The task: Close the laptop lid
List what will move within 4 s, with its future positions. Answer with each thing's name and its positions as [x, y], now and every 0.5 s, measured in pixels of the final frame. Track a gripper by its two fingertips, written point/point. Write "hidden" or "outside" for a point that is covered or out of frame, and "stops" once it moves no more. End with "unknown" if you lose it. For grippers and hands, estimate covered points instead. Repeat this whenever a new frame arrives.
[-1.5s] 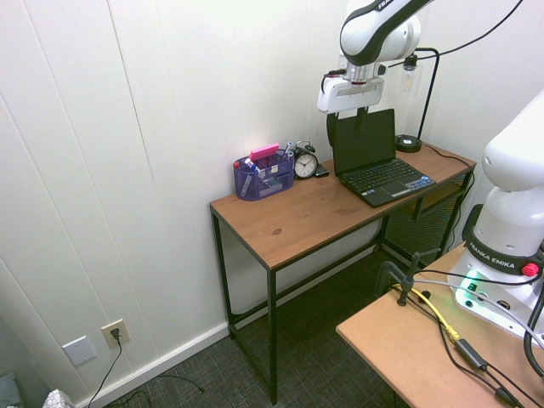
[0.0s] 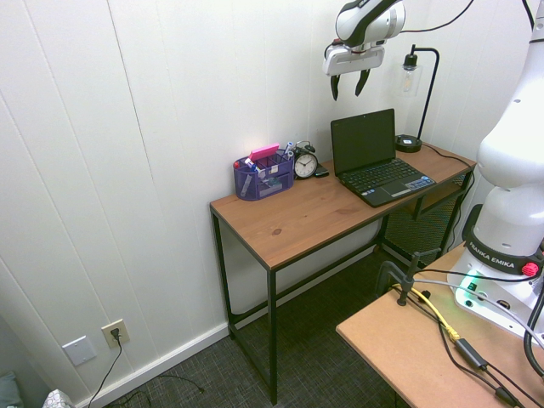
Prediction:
black laptop lid: [364, 142] [364, 142] [364, 142] [364, 142] [366, 142] [373, 146] [381, 152] [386, 160] [388, 166]
robot gripper: [335, 100]/[356, 95] [344, 109]/[360, 105] [352, 117]/[363, 115] [359, 120]/[363, 119] [366, 125]/[368, 124] [375, 135]/[378, 134] [386, 146]/[388, 145] [394, 156]/[397, 155] [399, 162]/[401, 161]

